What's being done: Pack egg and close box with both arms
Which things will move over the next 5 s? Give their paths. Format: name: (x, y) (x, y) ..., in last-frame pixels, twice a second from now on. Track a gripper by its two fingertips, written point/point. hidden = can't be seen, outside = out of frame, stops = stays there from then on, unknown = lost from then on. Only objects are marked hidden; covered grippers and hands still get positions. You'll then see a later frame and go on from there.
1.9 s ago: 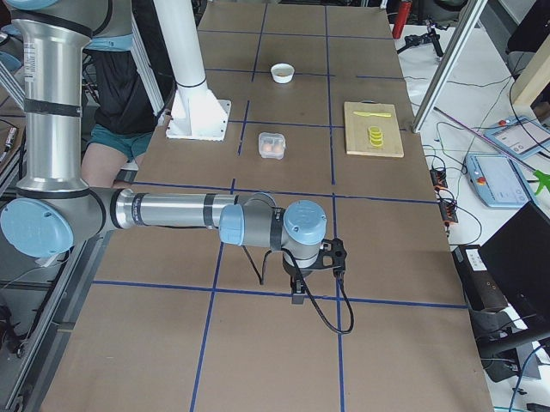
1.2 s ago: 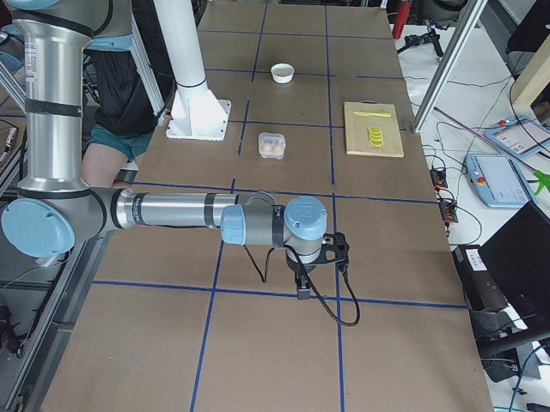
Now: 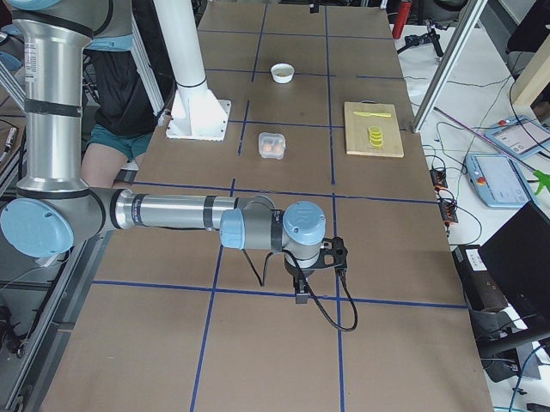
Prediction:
robot's left gripper: (314, 14)/(310, 15) (301, 36)/(300, 39) (288, 51)/(289, 55) (280, 62)/(282, 67) (281, 66)/(282, 72) (280, 69)/(281, 75) (278, 71)/(280, 78) stops

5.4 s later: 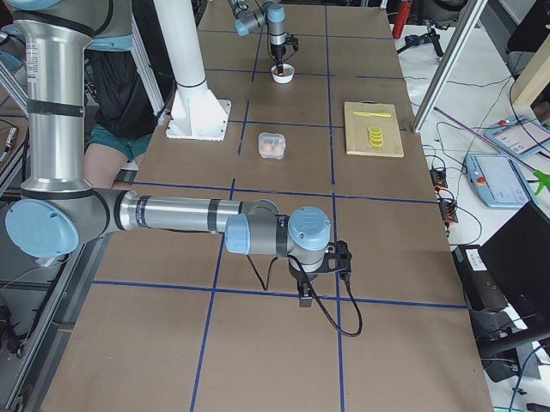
brown egg: (282, 75) (282, 70) (283, 65) (283, 69) (281, 94) (279, 113) (278, 124) (278, 130) (277, 135) (277, 139) (277, 142)
robot's left gripper: (278, 74)/(279, 80) (278, 74)/(279, 78) (278, 64)/(279, 68) (284, 69)/(285, 72) (282, 100)/(281, 101) (280, 119)/(278, 120) (280, 131)/(277, 132) (279, 134)/(276, 135) (279, 134)/(275, 135) (283, 127)/(276, 128) (294, 109)/(289, 111)
robot's right gripper: (301, 268)/(303, 299) (301, 268)/(303, 299) (300, 267)/(303, 298) (303, 260)/(306, 291) (304, 259)/(308, 290) (304, 259)/(307, 290) (305, 259)/(308, 290) (305, 259)/(308, 290) (305, 259)/(308, 290) (306, 256)/(310, 287) (310, 239)/(314, 269)

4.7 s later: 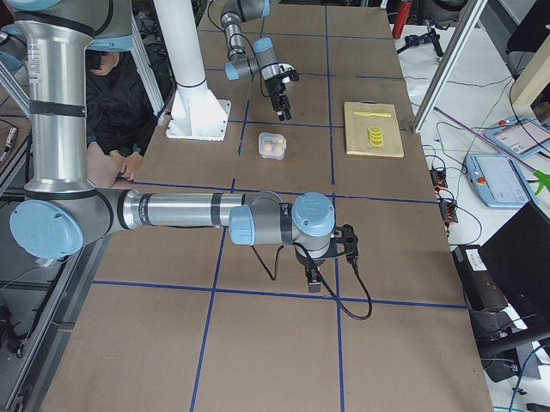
robot's left gripper: (288, 120)/(282, 122) (299, 95)/(294, 98) (314, 59)/(312, 62) (318, 44)/(316, 51) (325, 32)/(323, 39) (325, 31)/(323, 38) (325, 31)/(322, 39) (322, 26)/(318, 35) (330, 2)/(323, 13) outside/(323, 1) outside
robot's right gripper: (308, 253)/(312, 283) (310, 215)/(313, 242) (303, 180)/(303, 203) (282, 174)/(281, 183) (265, 173)/(265, 173) (266, 147)/(266, 147) (269, 113)/(269, 113) (272, 87)/(272, 100) (294, 91)/(293, 110) (312, 126)/(315, 143) (319, 182)/(329, 204)

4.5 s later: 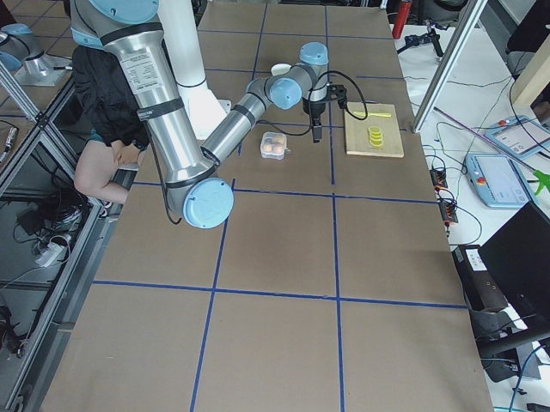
robot's left gripper: outside/(323, 1) outside outside outside outside/(305, 1) stops
robot's right gripper: (311, 124)/(315, 141) (319, 179)/(329, 200) (307, 235)/(316, 262) (302, 250)/(308, 278) (301, 256)/(306, 286) (300, 264)/(302, 295) (300, 267)/(302, 299) (298, 273)/(299, 305) (302, 274)/(302, 306) stops

